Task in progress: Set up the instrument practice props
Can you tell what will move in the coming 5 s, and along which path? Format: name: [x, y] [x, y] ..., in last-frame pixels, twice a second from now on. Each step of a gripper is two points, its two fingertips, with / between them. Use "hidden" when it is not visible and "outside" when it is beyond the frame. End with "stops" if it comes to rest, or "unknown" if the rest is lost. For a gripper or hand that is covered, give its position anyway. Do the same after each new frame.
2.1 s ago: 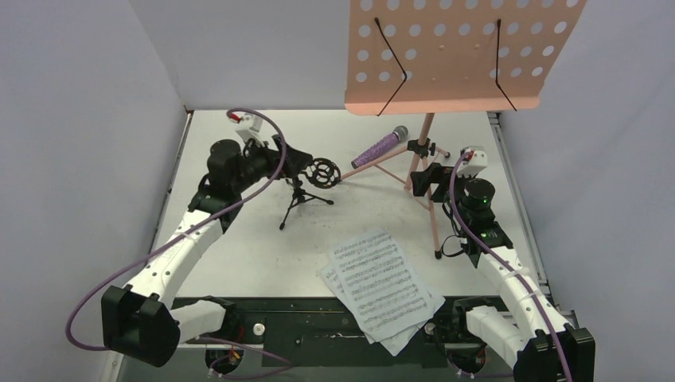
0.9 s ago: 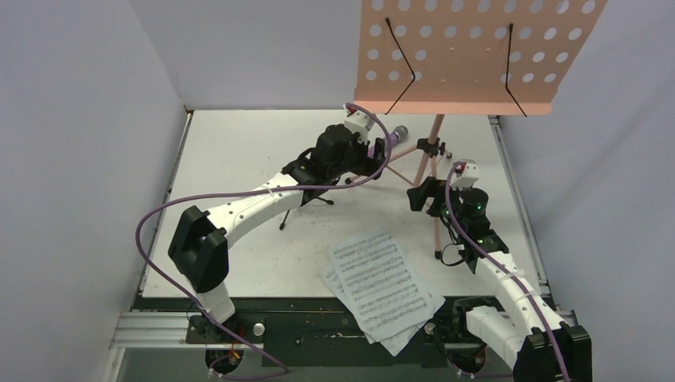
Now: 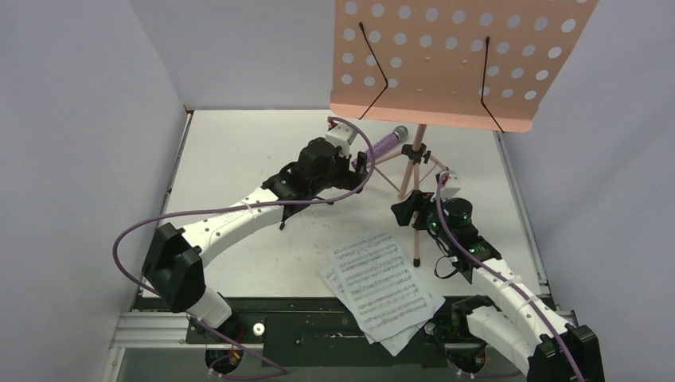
sheet music page: [381, 285] [381, 285] [381, 285] [381, 285] [381, 285] [381, 285] [381, 284] [381, 284] [380, 279] [377, 270] [358, 251]
robot's left gripper: [342, 164]/[366, 173] [334, 172]/[358, 183] [347, 201]/[366, 217] [334, 241]/[356, 251] [318, 257]/[338, 258] [332, 251]/[346, 251] [339, 248]/[353, 249] [347, 253]/[357, 253] [362, 249]/[365, 249] [358, 239]/[358, 239] [337, 230]/[337, 230]
robot's right gripper: [393, 207]/[411, 207] [392, 211]/[417, 211] [396, 207]/[421, 207] [395, 206]/[419, 206] [396, 206]/[420, 205] [397, 204]/[422, 203] [398, 205]/[423, 204] [399, 205]/[424, 204] [399, 204]/[425, 203] [400, 201]/[425, 200] [397, 195]/[419, 186]

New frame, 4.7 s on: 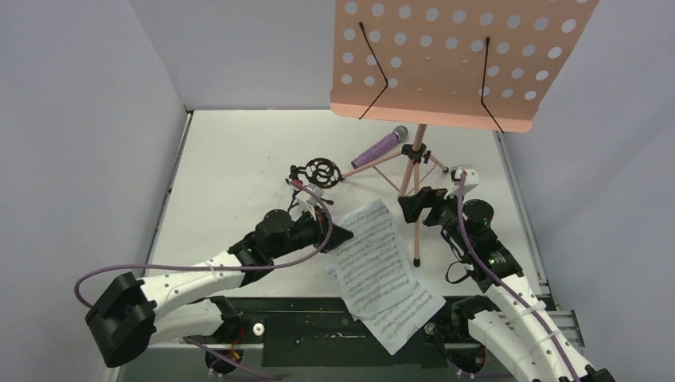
sheet music page: [371, 261] [349, 245] [354, 244] [356, 246] [358, 249] [358, 243] [357, 230] [366, 214] stops
robot's left gripper: [353, 233]/[353, 233] [331, 232]/[331, 232] [330, 233]/[330, 233] [333, 237]/[333, 237] [337, 241]/[337, 241] [335, 235]/[335, 235] [316, 213]/[331, 234] [309, 218]/[329, 234] [318, 215]/[332, 229] [332, 215]/[337, 233] [348, 215]/[351, 228]
robot's right gripper: [400, 198]/[424, 195] [393, 198]/[414, 185] [386, 208]/[404, 190] [379, 217]/[393, 197] [369, 233]/[377, 210] [365, 228]/[365, 226] [367, 219]/[367, 219] [381, 202]/[381, 202] [388, 203]/[388, 203] [384, 205]/[384, 205] [381, 207]/[381, 206]

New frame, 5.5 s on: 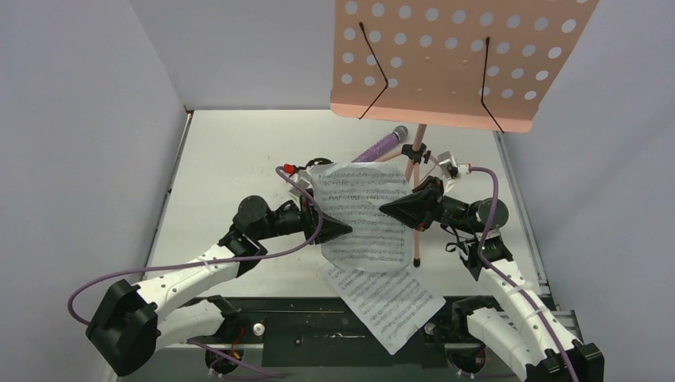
sheet music page: [363, 216] [360, 213] [356, 210] [352, 203] [351, 182] [354, 139] [367, 92] [372, 76] [367, 76] stops
robot's left gripper: [351, 223]/[352, 226] [350, 224]/[350, 224] [346, 224]/[346, 224] [342, 214]/[342, 214] [338, 200]/[338, 200] [346, 164]/[346, 164] [358, 120]/[358, 120] [363, 98]/[363, 98] [354, 100]/[354, 100] stops
robot's right gripper: [381, 206]/[381, 206] [380, 211]/[382, 199] [383, 208]/[393, 188] [391, 194]/[409, 174] [400, 182]/[420, 159] [407, 157]/[433, 138] [441, 132]/[477, 120] [445, 123]/[484, 112] [409, 120]/[438, 100] [413, 102]/[444, 78] [429, 59]/[466, 38]

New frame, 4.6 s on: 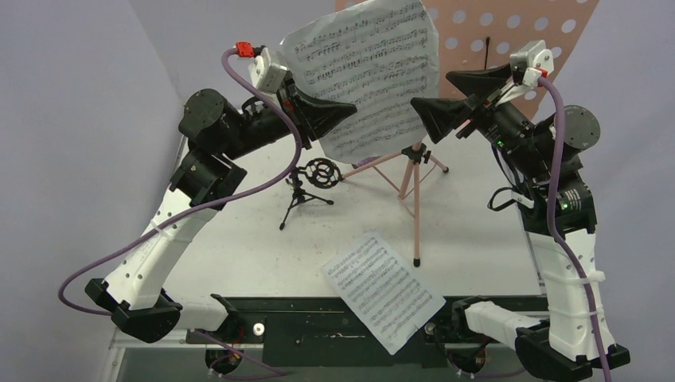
sheet music page: [365, 79] [363, 79] [364, 78] [377, 59] [393, 51] [399, 54] [404, 54] [409, 51] [419, 44] [432, 46] [446, 47]
robot's left gripper: [356, 104]/[356, 104] [354, 103]/[354, 103] [354, 103]/[354, 103] [367, 81]/[367, 81] [382, 69]/[382, 69] [386, 72]/[386, 72] [389, 70]/[389, 70] [393, 68]/[393, 68] [398, 56]/[398, 56] [412, 55]/[412, 55] [428, 58]/[428, 58]
robot's right gripper: [414, 96]/[445, 73] [434, 49]/[472, 29] [454, 56]/[498, 47] [484, 86]/[522, 86] [478, 91]/[503, 91] [478, 82]/[491, 82] [481, 84]/[484, 84] [483, 85]/[484, 85] [479, 89]/[480, 89] [476, 92]/[477, 92] [474, 93]/[475, 92]

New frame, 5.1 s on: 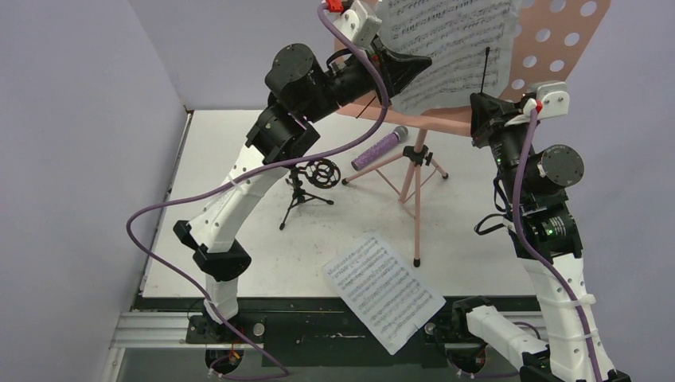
sheet music page: [449, 47] [475, 60] [481, 62] [482, 63] [490, 62] [498, 61] [504, 60] [504, 60] [506, 62] [518, 60] [523, 57]
robot's left gripper: [430, 57]/[430, 57] [430, 57]/[436, 63] [424, 66]/[429, 72] [420, 75]/[420, 75] [429, 73]/[429, 73] [435, 73]/[435, 73] [439, 78]/[439, 78] [432, 76]/[446, 90] [413, 83]/[429, 107] [413, 66]/[428, 94] [419, 67]/[433, 93]

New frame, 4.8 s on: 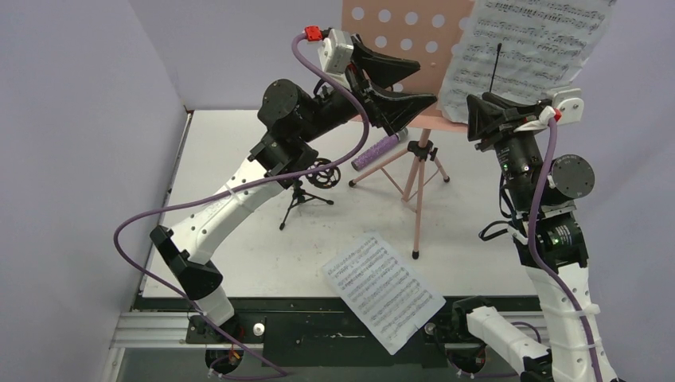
sheet music page: [383, 293] [383, 293] [383, 293] [383, 293] [383, 293] [383, 293] [384, 293] [386, 291] [389, 290] [391, 286] [388, 274]
robot's left gripper: [419, 65]/[434, 92] [410, 80]/[424, 107] [366, 133]/[382, 162] [337, 207]/[356, 222] [321, 245]/[343, 250] [317, 268]/[336, 262] [323, 270]/[339, 262] [335, 268]/[349, 261] [352, 266]/[360, 260] [361, 260]/[361, 259] [363, 245]/[363, 245]
robot's right gripper: [472, 93]/[481, 92] [463, 96]/[491, 91] [439, 121]/[474, 107] [413, 169]/[439, 153] [398, 196]/[420, 189] [396, 202]/[417, 198] stops

